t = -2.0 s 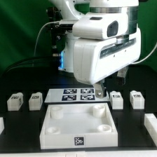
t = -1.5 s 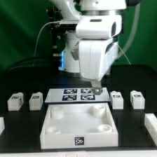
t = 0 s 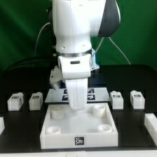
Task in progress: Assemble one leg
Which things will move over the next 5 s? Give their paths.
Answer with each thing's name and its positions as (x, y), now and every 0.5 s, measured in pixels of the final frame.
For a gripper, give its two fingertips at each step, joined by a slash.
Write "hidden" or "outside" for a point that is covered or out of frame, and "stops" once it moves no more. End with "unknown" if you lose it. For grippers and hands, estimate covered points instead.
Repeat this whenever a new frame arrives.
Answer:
white square tabletop: (79, 125) (85, 127) (92, 129) (102, 132) (116, 135) stops
gripper: (78, 108)/(77, 104) (78, 107)/(78, 106) (80, 108)/(80, 107) (104, 112)/(104, 111) (111, 116)/(111, 115) (111, 118)/(110, 113) (112, 123)/(108, 110) (112, 123)/(108, 110) (121, 109)/(128, 98) (124, 102)/(143, 95) (132, 99)/(156, 95)

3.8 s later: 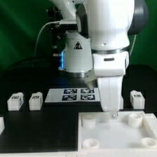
white table leg with tags: (137, 100) (137, 100) (137, 100) (137, 100) (137, 100) (137, 100) (137, 100) (140, 100) (142, 100) (142, 100) (141, 80)
gripper: (114, 117)/(115, 104) (126, 103)/(141, 94) (126, 101)/(150, 95) (133, 99)/outside (129, 95)/(153, 92) (132, 97)/(155, 95) (131, 99)/(153, 97) (133, 99)/(151, 97) (137, 98)/(147, 98) (137, 98)/(147, 97) (135, 78)/(146, 77)

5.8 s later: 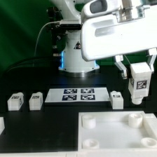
white table leg with tags: (139, 83) (140, 95) (146, 112) (150, 119) (149, 122) (149, 123) (149, 124) (147, 124) (147, 124) (147, 124) (145, 124)
gripper: (131, 78)/(145, 75) (127, 80)/(141, 77) (136, 102)/(151, 99) (142, 111)/(156, 108) (140, 116)/(154, 114) (140, 116)/(155, 114) (139, 116)/outside (131, 117)/outside (131, 118)/outside (131, 115)/outside (123, 115)/outside

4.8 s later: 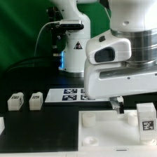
white square tabletop: (116, 133) (112, 133) (112, 132) (112, 135) (114, 135) (114, 135) (114, 135) (115, 135) (116, 135) stops
white table leg with tags: (147, 124) (142, 124) (140, 124) (143, 126) (146, 126) (146, 126) (147, 126) (148, 126) (150, 126) (150, 127) (147, 126)
gripper: (124, 112)/outside (130, 114)/(150, 112) (134, 112)/(150, 115) (142, 112)/(151, 119) (145, 110)/(154, 123) (135, 110)/outside (131, 113)/outside (142, 115)/outside (144, 115)/outside (150, 112)/(154, 119) (145, 110)/outside

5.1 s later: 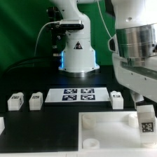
white table leg with tags: (147, 126) (147, 126) (148, 126) (148, 126) (149, 127) (149, 128) (149, 128) (150, 128) (152, 127) (149, 128) (150, 128)
gripper: (143, 111)/outside (135, 114)/outside (134, 119)/outside (140, 118)/(154, 121) (142, 116)/(145, 122) (143, 113)/(145, 125) (137, 114)/outside (137, 117)/outside (145, 117)/outside (148, 115)/(154, 122) (151, 113)/(156, 125)

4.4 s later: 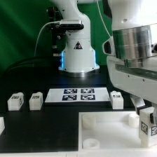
gripper: (145, 116)/(155, 121) (151, 114)/(155, 123) (142, 117)/outside (135, 119)/outside (142, 118)/outside (146, 117)/(155, 123) (152, 117)/(155, 124) (143, 117)/outside (134, 121)/outside (142, 122)/outside (144, 120)/(155, 126)

